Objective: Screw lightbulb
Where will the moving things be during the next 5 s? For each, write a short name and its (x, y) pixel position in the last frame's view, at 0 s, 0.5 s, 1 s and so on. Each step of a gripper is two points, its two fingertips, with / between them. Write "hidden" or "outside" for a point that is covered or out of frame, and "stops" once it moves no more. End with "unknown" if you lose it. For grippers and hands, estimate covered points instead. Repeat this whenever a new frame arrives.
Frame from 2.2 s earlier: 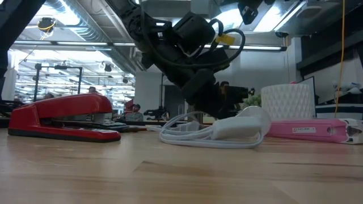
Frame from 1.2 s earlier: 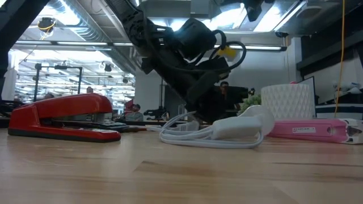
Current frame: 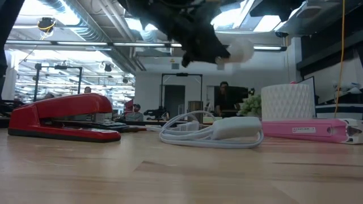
white light bulb: (237, 53) (218, 29) (193, 28) (167, 27) (191, 55) (195, 67) (189, 66) (189, 69) (191, 76) (192, 81) (193, 80)
robot's left gripper: (224, 62)/(227, 57) (208, 39)/(211, 34) (176, 21)/(179, 16) (165, 40)/(167, 34) (193, 63)/(197, 59) (192, 83)/(196, 79) (191, 84)/(195, 81) (190, 88)/(194, 85) (192, 94)/(197, 92) (192, 101)/(197, 99) (194, 96)/(199, 94)
robot's right gripper: (251, 13)/(251, 13) (252, 16)/(252, 16) (254, 21)/(254, 21) (241, 27)/(241, 27) (217, 61)/(217, 61) (207, 65)/(207, 65) (200, 66)/(200, 66) (202, 66)/(202, 66) (199, 58)/(199, 58) stops

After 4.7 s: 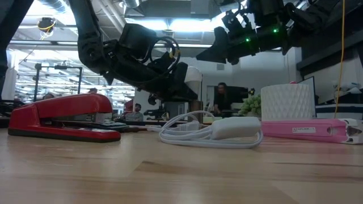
robot's right gripper: (198, 56)/(198, 56) (198, 56)/(198, 56) (198, 56)/(198, 56) (197, 59)/(197, 60) (190, 51)/(190, 51) (188, 65)/(188, 65) (189, 67)/(189, 67) (189, 67)/(189, 67) (189, 68)/(189, 68) stops

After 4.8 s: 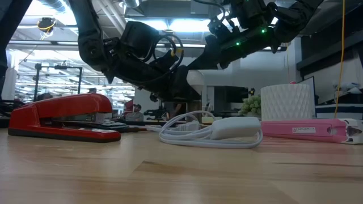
white light bulb: (194, 85) (194, 86) (193, 86) (193, 86) (193, 87) (193, 87) (193, 87) (193, 87) (193, 87) (194, 88) (197, 92)
coiled white power cord with switch: (209, 131) (208, 131) (208, 131) (208, 131) (208, 131) (208, 131) (208, 131) (208, 131) (205, 131) (203, 130) (202, 130)
robot's left gripper: (193, 102)/(200, 100) (192, 101)/(200, 99) (192, 97)/(200, 95) (191, 95)/(199, 94) (190, 95)/(199, 94) (176, 99)/(185, 101) (182, 78)/(190, 77) (189, 75)/(193, 73) (188, 78)/(189, 77) (185, 79)/(185, 79) (181, 88)/(182, 88)

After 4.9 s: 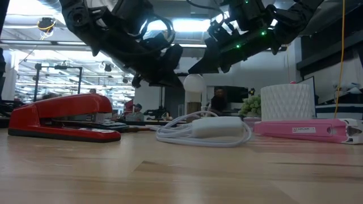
white light bulb: (194, 90) (208, 101) (222, 113) (233, 121) (233, 121) (217, 121) stops
coiled white power cord with switch: (202, 130) (202, 130) (201, 130) (201, 130) (201, 130) (201, 130) (204, 131) (206, 131) (224, 135) stops
brass lamp socket with base: (194, 117) (194, 117) (194, 117) (194, 117) (194, 117) (194, 117) (199, 117) (204, 117) (204, 116) (197, 116) (197, 116)
robot's left gripper: (182, 87)/(182, 86) (185, 81)/(186, 81) (187, 77)/(188, 77) (196, 76)/(197, 75) (204, 88)/(211, 87) (183, 118)/(190, 119) (180, 118)/(186, 119) (184, 133)/(190, 134) (184, 129)/(188, 130) (174, 111)/(177, 109) (191, 108)/(193, 105)
robot's right gripper: (190, 71)/(190, 71) (191, 71)/(191, 71) (192, 69)/(192, 69) (197, 66)/(197, 66) (227, 61)/(227, 61) (231, 63)/(231, 63) (231, 63)/(231, 63) (232, 64)/(232, 64) (236, 69)/(236, 69) stops

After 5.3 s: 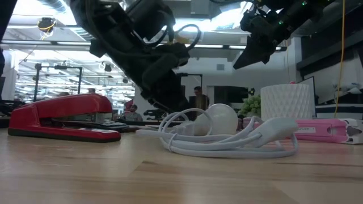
white light bulb: (215, 121) (217, 121) (216, 121) (217, 121) (221, 89) (221, 62) (215, 46) (206, 41) (199, 42) (196, 46) (200, 64)
robot's left gripper: (189, 120)/(193, 118) (197, 128)/(200, 126) (193, 139)/(196, 139) (196, 133)/(199, 132) (201, 116)/(204, 113) (206, 70)/(209, 64) (203, 63)/(205, 57) (194, 49)/(196, 43) (191, 65)/(193, 59) (197, 69)/(200, 64) (202, 86)/(205, 83)
robot's right gripper: (234, 66)/(234, 67) (234, 66)/(234, 66) (234, 67)/(234, 67) (235, 67)/(235, 67) (234, 67)/(234, 67) (237, 55)/(237, 55) (240, 45)/(240, 45) (218, 45)/(218, 45) (210, 45)/(210, 45) (210, 44)/(210, 44) (214, 54)/(214, 54)

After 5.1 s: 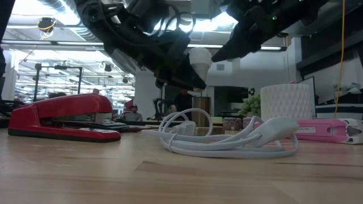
white light bulb: (200, 67) (201, 69) (203, 74) (203, 75) (202, 75) (202, 80) (202, 81) (203, 79) (204, 78) stops
robot's left gripper: (201, 89)/(205, 86) (202, 93)/(205, 91) (204, 99)/(207, 96) (203, 99)/(207, 97) (203, 99)/(207, 97) (202, 100)/(207, 97) (202, 98)/(208, 95) (204, 97)/(209, 93) stops
robot's right gripper: (213, 58)/(213, 58) (215, 75)/(215, 75) (212, 56)/(212, 56) (201, 44)/(201, 44) (196, 56)/(196, 56) (198, 60)/(198, 60) (198, 61)/(198, 61) (196, 60)/(196, 60) (198, 68)/(198, 68) (201, 47)/(201, 47) (200, 54)/(200, 54)

